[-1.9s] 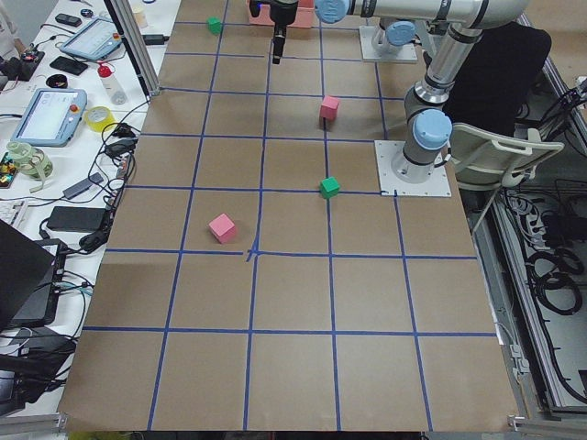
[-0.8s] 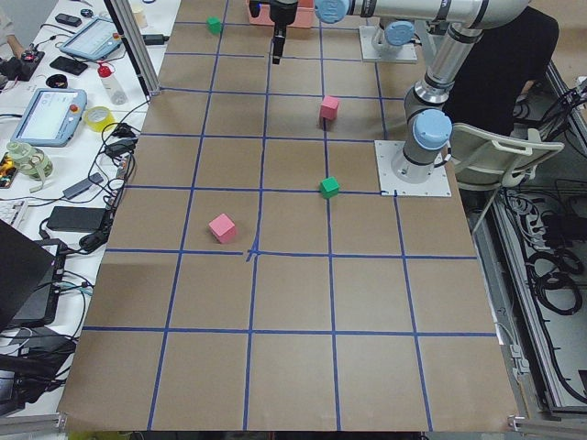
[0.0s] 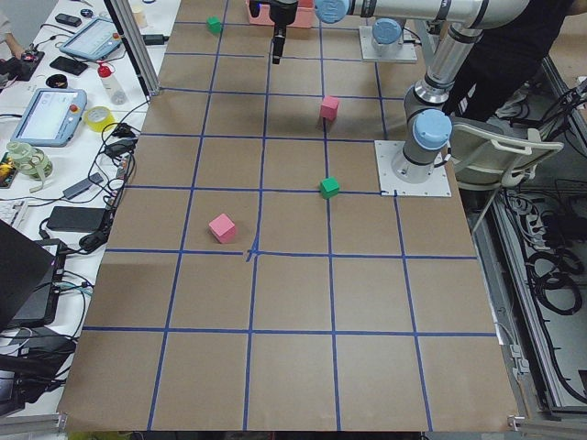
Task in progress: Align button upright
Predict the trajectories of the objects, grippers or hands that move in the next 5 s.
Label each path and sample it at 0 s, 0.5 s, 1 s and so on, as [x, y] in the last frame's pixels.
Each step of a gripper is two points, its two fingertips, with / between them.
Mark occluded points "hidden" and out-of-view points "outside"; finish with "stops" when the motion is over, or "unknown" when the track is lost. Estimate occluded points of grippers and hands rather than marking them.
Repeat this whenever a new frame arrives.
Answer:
robot's right gripper: outside outside outside [278, 7]/outside [279, 12]/[283, 2] [279, 9]/[281, 4] outside outside [246, 12]/[246, 6] [239, 57]/[240, 52] [240, 85]/[240, 79]

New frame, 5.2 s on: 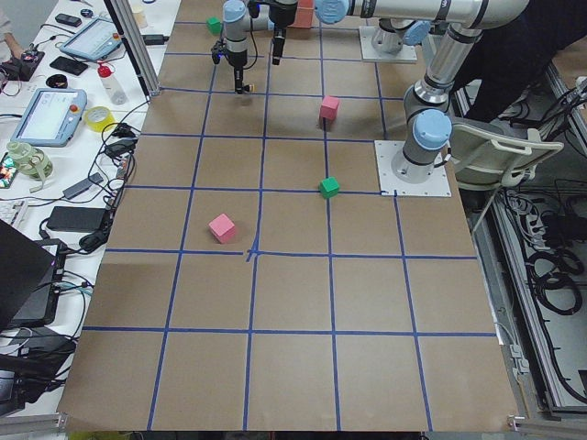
robot's left gripper: [276, 65]/[277, 47] [273, 68]/[274, 50] [273, 72]/[273, 54] [265, 79]/[267, 62] [268, 94]/[268, 78] [263, 100]/[263, 85] [257, 99]/[257, 85] [254, 101]/[254, 87] [251, 99]/[252, 88] [250, 96]/[250, 89] [243, 83]/[244, 76]
robot's right gripper: [240, 90]/[240, 85] [241, 96]/[241, 90] [241, 86]/[241, 73] [246, 56]/[246, 42] [261, 16]/[263, 3] [277, 0]/outside outside stops

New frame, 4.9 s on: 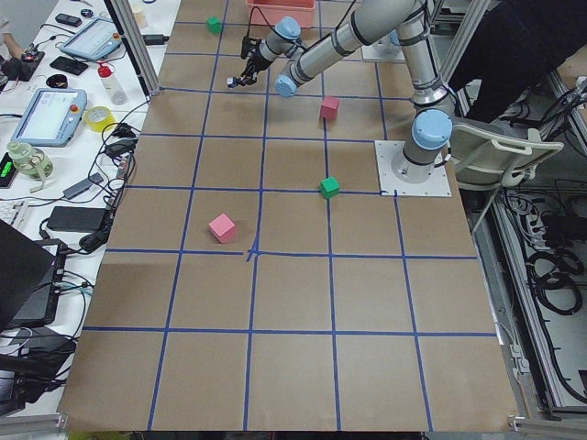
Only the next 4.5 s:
yellow-capped black push button: [237, 82] [252, 81] hidden hidden hidden hidden hidden hidden [266, 85] [266, 85]
robot's left gripper: [243, 85]/[243, 78] [260, 80]/[258, 72] [270, 73]/[264, 67] [267, 77]/[260, 72] [271, 80]/[263, 76] [272, 81]/[263, 76] [270, 80]/[253, 68] [276, 64]/[263, 47] [284, 62]/[282, 43] [278, 56]/[282, 39]

